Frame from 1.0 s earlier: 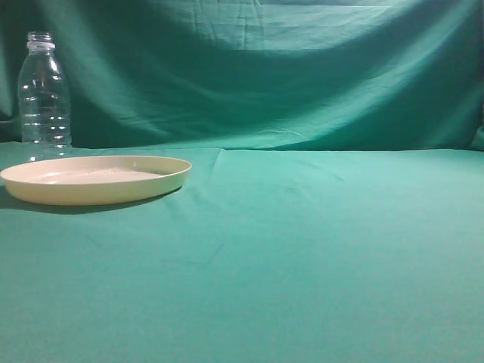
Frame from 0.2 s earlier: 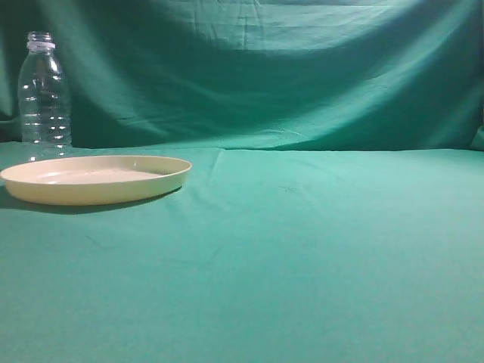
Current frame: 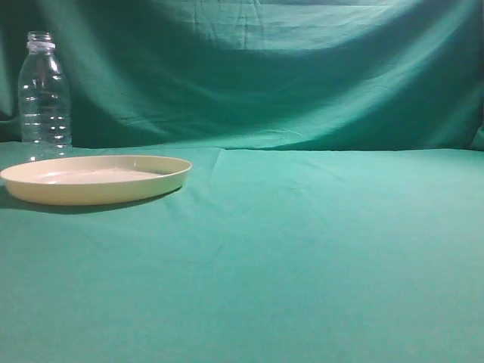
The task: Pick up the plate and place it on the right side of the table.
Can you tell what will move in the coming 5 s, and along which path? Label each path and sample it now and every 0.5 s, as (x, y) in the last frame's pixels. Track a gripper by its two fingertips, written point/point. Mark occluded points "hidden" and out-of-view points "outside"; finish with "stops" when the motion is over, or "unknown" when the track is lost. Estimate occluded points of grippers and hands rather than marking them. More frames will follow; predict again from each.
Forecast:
cream round plate: (96, 179) (96, 179) (96, 179) (96, 179) (96, 179) (96, 179) (96, 179) (105, 179) (116, 178) (241, 157) (411, 156)
black robot gripper: outside outside outside outside outside outside (156, 153)/(214, 151) (173, 161)/(209, 159) (197, 171)/(203, 169) (305, 131)/(309, 130) (470, 131)/(471, 131)

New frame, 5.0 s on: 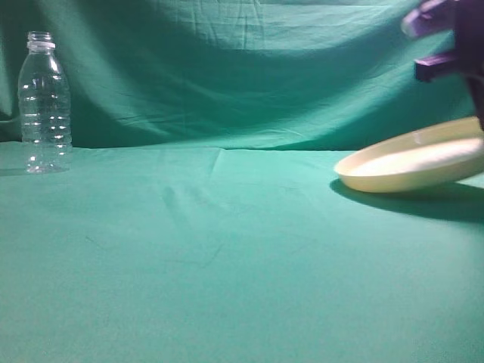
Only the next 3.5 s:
cream round plate: (425, 156) (455, 182) stops

